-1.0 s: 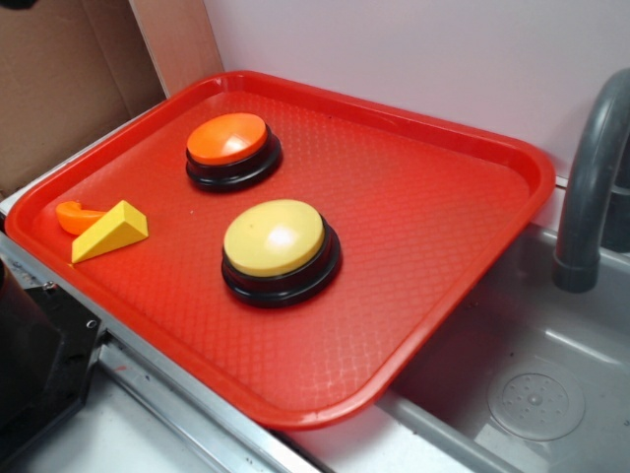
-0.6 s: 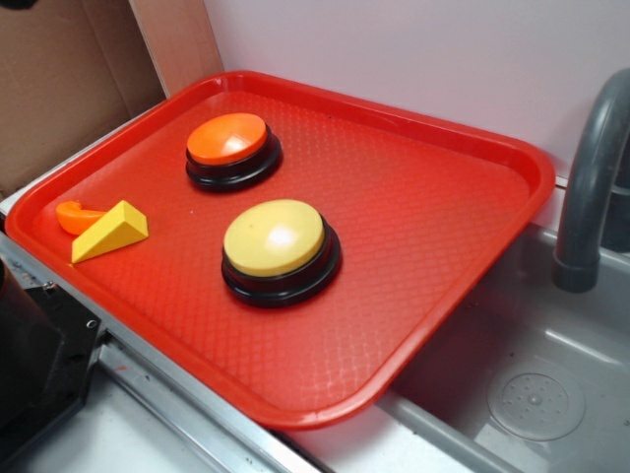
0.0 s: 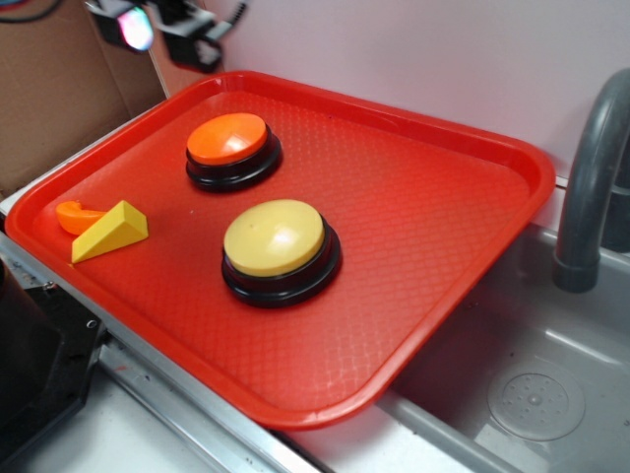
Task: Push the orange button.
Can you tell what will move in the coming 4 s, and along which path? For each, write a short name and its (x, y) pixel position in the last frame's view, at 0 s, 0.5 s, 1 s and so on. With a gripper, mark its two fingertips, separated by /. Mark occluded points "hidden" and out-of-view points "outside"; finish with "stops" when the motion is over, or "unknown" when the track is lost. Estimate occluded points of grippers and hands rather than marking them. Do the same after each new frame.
robot's right gripper: (155, 62)/(212, 77) (216, 125)/(274, 139) (198, 128)/(253, 144) (176, 71)/(232, 84) (190, 91)/(243, 105) (212, 126)/(264, 142) (181, 108)/(235, 124) (164, 72)/(220, 86) (154, 47)/(212, 61)

